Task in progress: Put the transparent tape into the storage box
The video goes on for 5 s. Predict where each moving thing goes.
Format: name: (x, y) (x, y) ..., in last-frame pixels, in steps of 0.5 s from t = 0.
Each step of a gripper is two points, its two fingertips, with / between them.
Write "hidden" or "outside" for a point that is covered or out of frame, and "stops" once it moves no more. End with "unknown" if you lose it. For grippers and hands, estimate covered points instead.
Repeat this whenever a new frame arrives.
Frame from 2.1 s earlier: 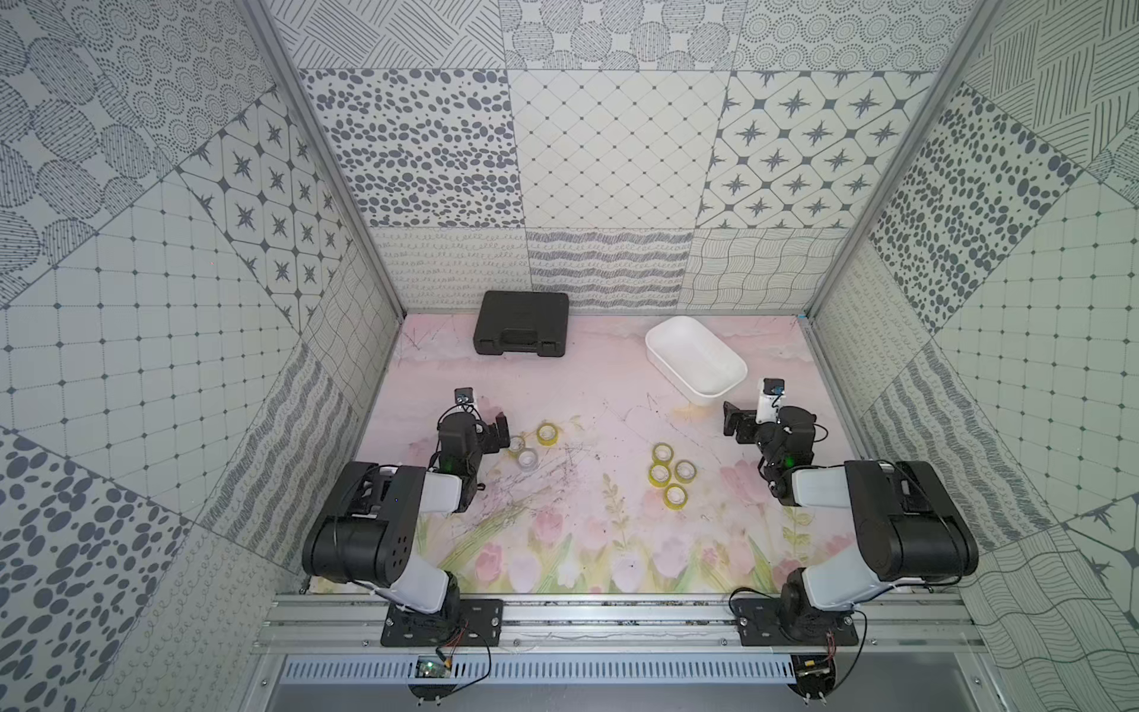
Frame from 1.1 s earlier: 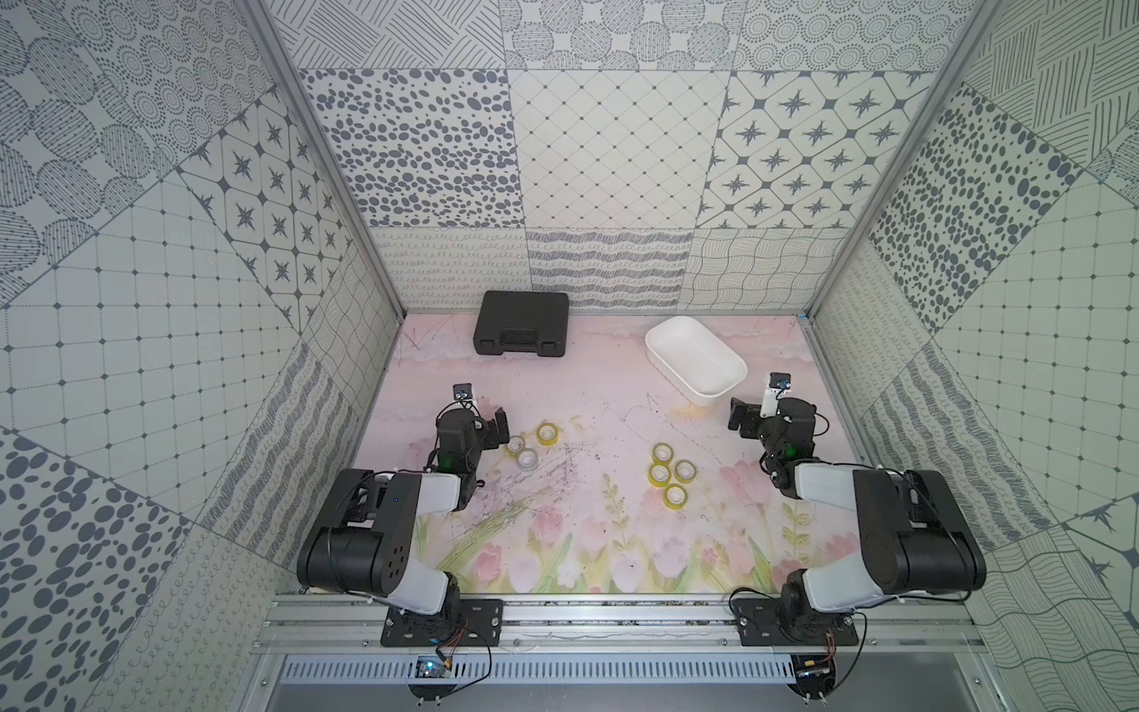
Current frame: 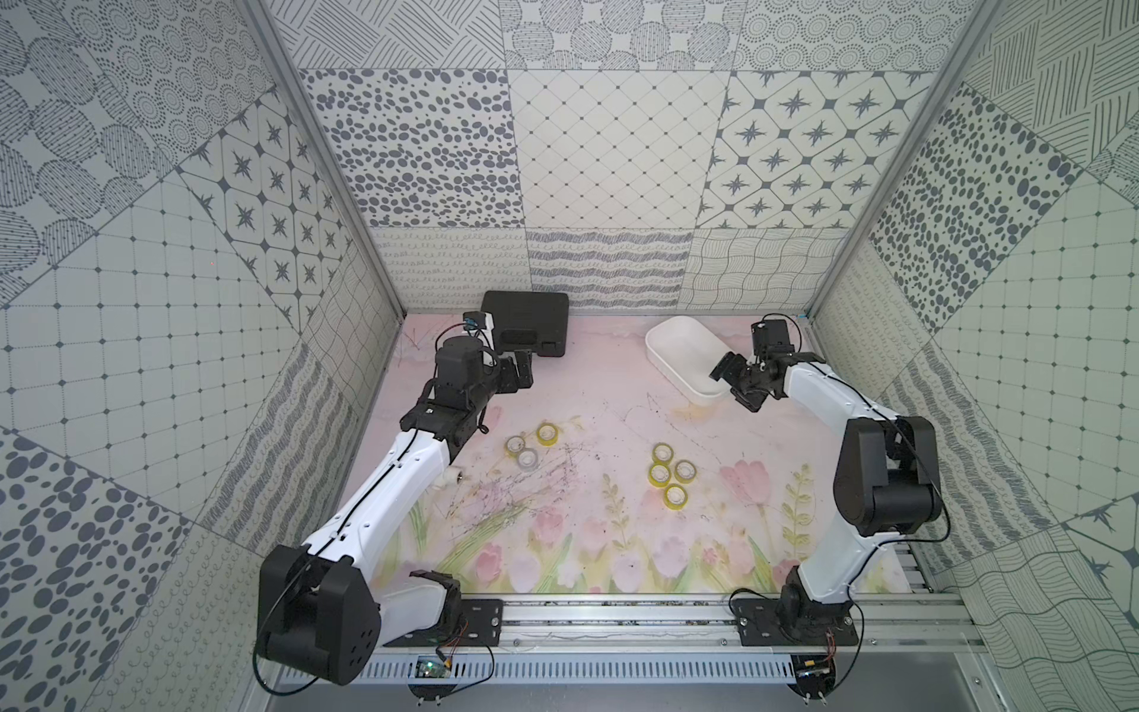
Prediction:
white storage box: (696, 358) (696, 358) (662, 356) (632, 383) (618, 398) stops
left gripper: (529, 386)/(529, 360) (534, 395)/(534, 368) (536, 399)/(536, 372) (537, 400)/(539, 372) (540, 401)/(542, 373) (543, 402)/(545, 374) (543, 403)/(545, 375) (539, 410)/(540, 381) stops
right gripper: (712, 377)/(728, 356) (707, 392)/(717, 374) (698, 384)/(703, 376) (677, 391)/(678, 382) (664, 406)/(664, 397) (658, 413)/(658, 404) (658, 416)/(658, 397) (672, 428)/(674, 401) (687, 450)/(690, 424) (687, 465)/(690, 443) (685, 471)/(687, 457)

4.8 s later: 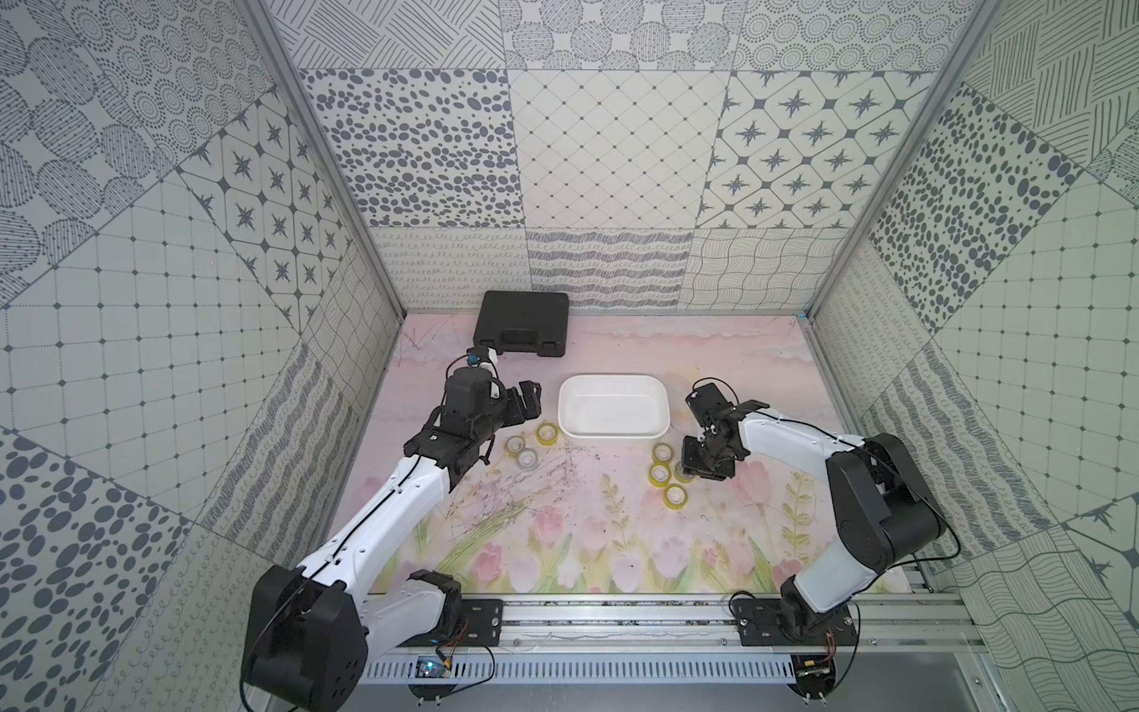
pale transparent tape roll: (685, 470) (685, 470) (689, 438) (648, 397) stops
left gripper: (537, 417)/(537, 388) (539, 415)/(539, 386) (539, 411)/(539, 383) (536, 411)/(537, 383) (536, 413)/(537, 384) (537, 415)/(537, 386) (537, 420)/(537, 392) (535, 431)/(531, 405) (519, 448)/(522, 429) (510, 455)/(517, 442) (508, 453)/(514, 445)
right gripper: (685, 472)/(687, 454) (685, 470)/(687, 461) (689, 438)/(690, 429) (648, 397)/(648, 388) (632, 406)/(630, 397) (630, 406)/(628, 397) (630, 404)/(626, 388) (635, 390)/(632, 365) (649, 403)/(646, 377) (656, 409)/(654, 383) (657, 408)/(655, 383)

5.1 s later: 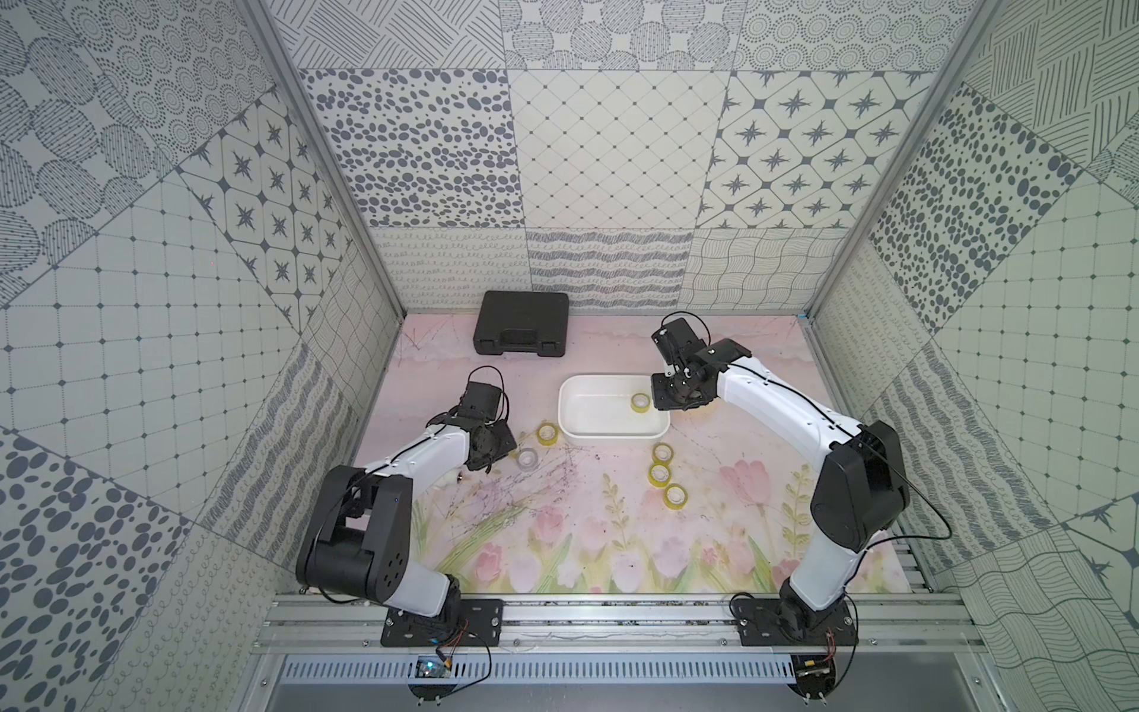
pale transparent tape roll: (511, 447) (520, 393) hidden hidden hidden (621, 404) stops
left gripper: (507, 452)/(513, 445) (520, 401)/(521, 392) (589, 404)/(589, 395) (609, 411)/(610, 402) (615, 408)/(617, 401) (620, 409)/(622, 401) (620, 409)/(623, 392) (607, 396)/(609, 371) (573, 411)/(575, 383) stops
right gripper: (657, 408)/(655, 383) (660, 402)/(660, 376) (655, 393)/(657, 367) (660, 397)/(662, 370) (669, 400)/(670, 374) (669, 402)/(671, 374) (669, 404)/(671, 375) (674, 433)/(677, 405) (673, 489)/(675, 463) (671, 497)/(673, 472) (676, 497)/(678, 477)

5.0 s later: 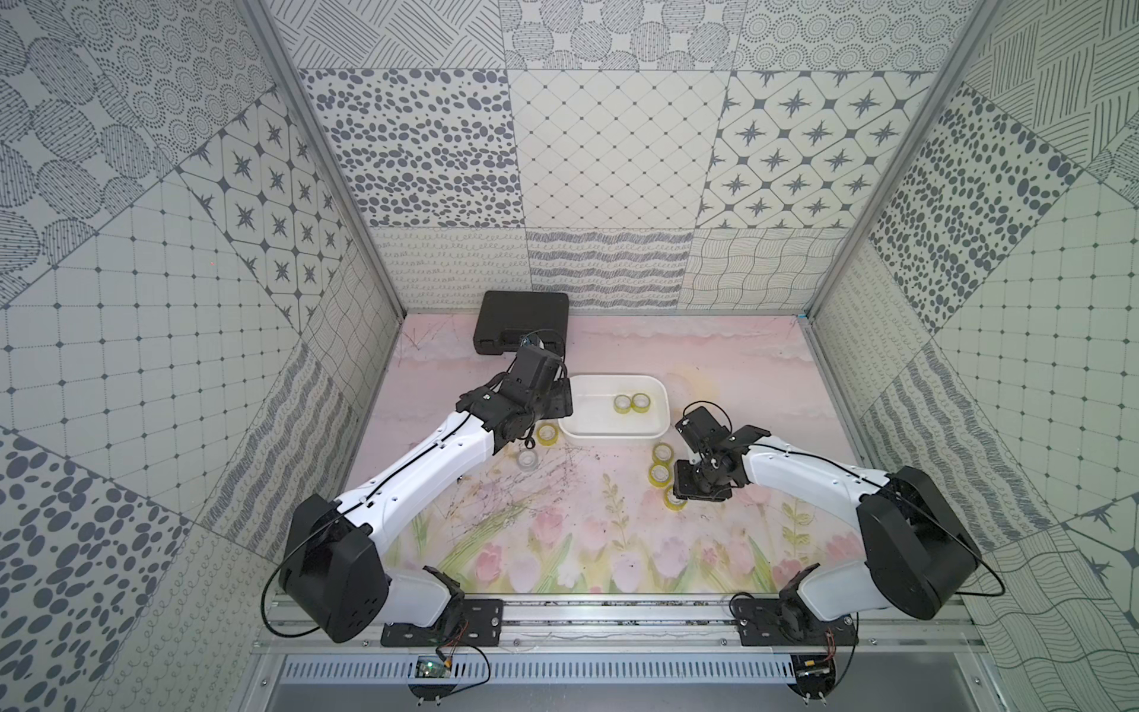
yellowish transparent tape roll: (675, 495) (676, 493) (681, 475) (663, 420) (628, 393) (602, 401) stops
left gripper: (569, 415)/(568, 386) (568, 418)/(566, 388) (566, 420)/(564, 391) (562, 425)/(561, 395) (559, 427)/(557, 399) (561, 427)/(557, 399) (560, 423)/(558, 395) (559, 422)/(557, 393) (561, 422)/(557, 393) (550, 426)/(547, 399) (547, 432)/(543, 408)
right gripper: (676, 497)/(678, 477) (678, 493)/(678, 483) (681, 475)/(681, 466) (665, 421)/(665, 412) (630, 393)/(628, 384) (603, 401)/(602, 392) (600, 400)/(598, 391) (600, 404)/(598, 394) (598, 402)/(593, 384) (610, 392)/(604, 367) (617, 396)/(614, 369)

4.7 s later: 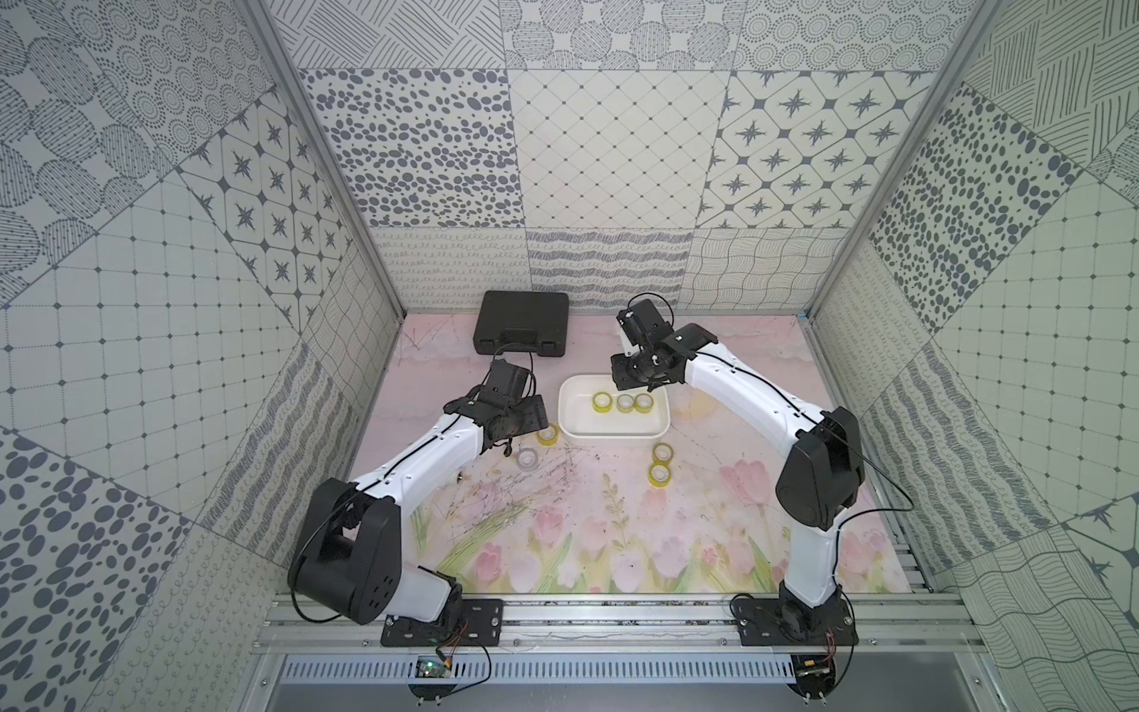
yellowish transparent tape roll: (546, 433) (546, 433) (546, 433) (547, 431) (547, 429) (541, 427) (552, 413) (603, 398) (645, 425) stops
left gripper: (545, 429)/(541, 402) (548, 435)/(544, 411) (550, 436)/(546, 416) (549, 433)/(547, 418) (547, 431)/(547, 423) (541, 430)/(541, 422) (553, 418)/(554, 409) (601, 407)/(603, 396) (641, 431)/(646, 420) stops
right gripper: (618, 390)/(614, 363) (616, 400)/(614, 373) (615, 404)/(614, 378) (616, 402)/(617, 374) (622, 398)/(624, 370) (626, 395)/(628, 367) (633, 387)/(635, 358) (647, 369)/(652, 340) (651, 365)/(658, 335) stops

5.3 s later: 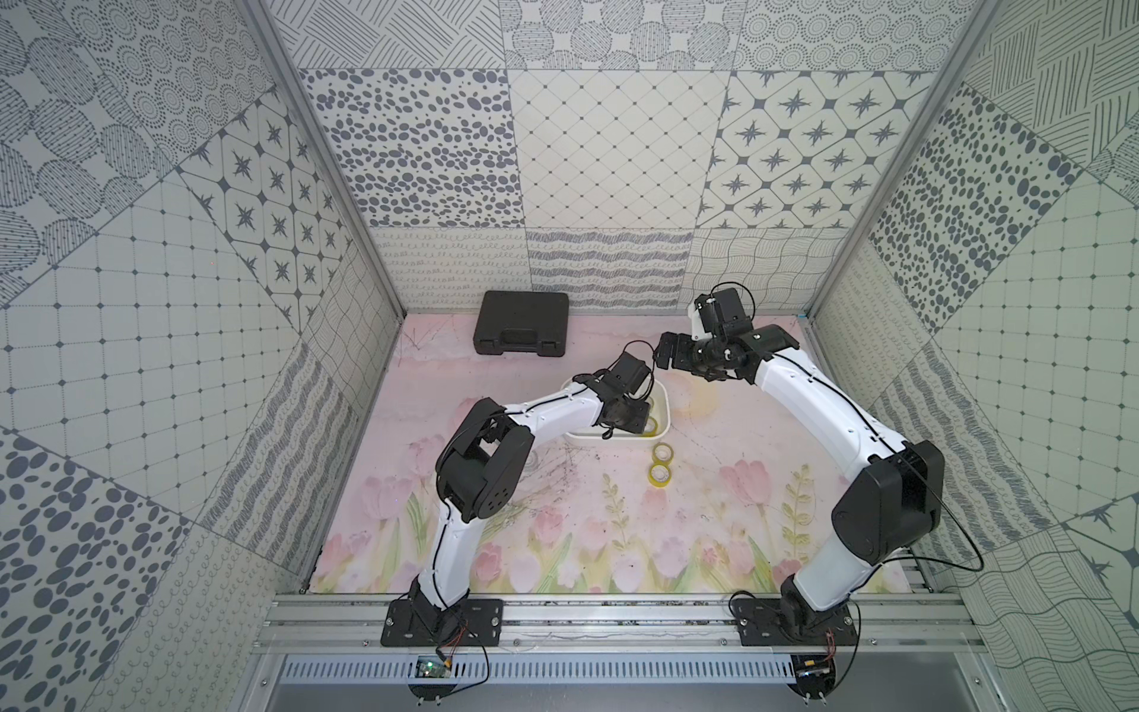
yellowish transparent tape roll: (662, 452) (662, 452) (662, 452) (662, 452) (662, 452) (665, 453) (674, 458) (665, 419) (626, 402) (621, 421) (623, 423)
left gripper: (641, 433)/(648, 413) (628, 427)/(635, 399) (610, 436)/(616, 406) (595, 437)/(598, 407) (585, 434)/(586, 404) (580, 431)/(580, 400) (577, 429)/(576, 399) (575, 427)/(574, 398) (569, 427)/(569, 399) (561, 431)/(559, 403) (561, 432)/(559, 404)
right gripper: (655, 367)/(664, 338) (644, 370)/(651, 342) (657, 425)/(660, 399) (665, 454)/(666, 428) (661, 457)/(661, 436) (667, 454)/(667, 446) (675, 458)/(675, 450) (664, 421)/(664, 412) (627, 402)/(626, 394) (621, 421)/(619, 412) (621, 423)/(619, 414)

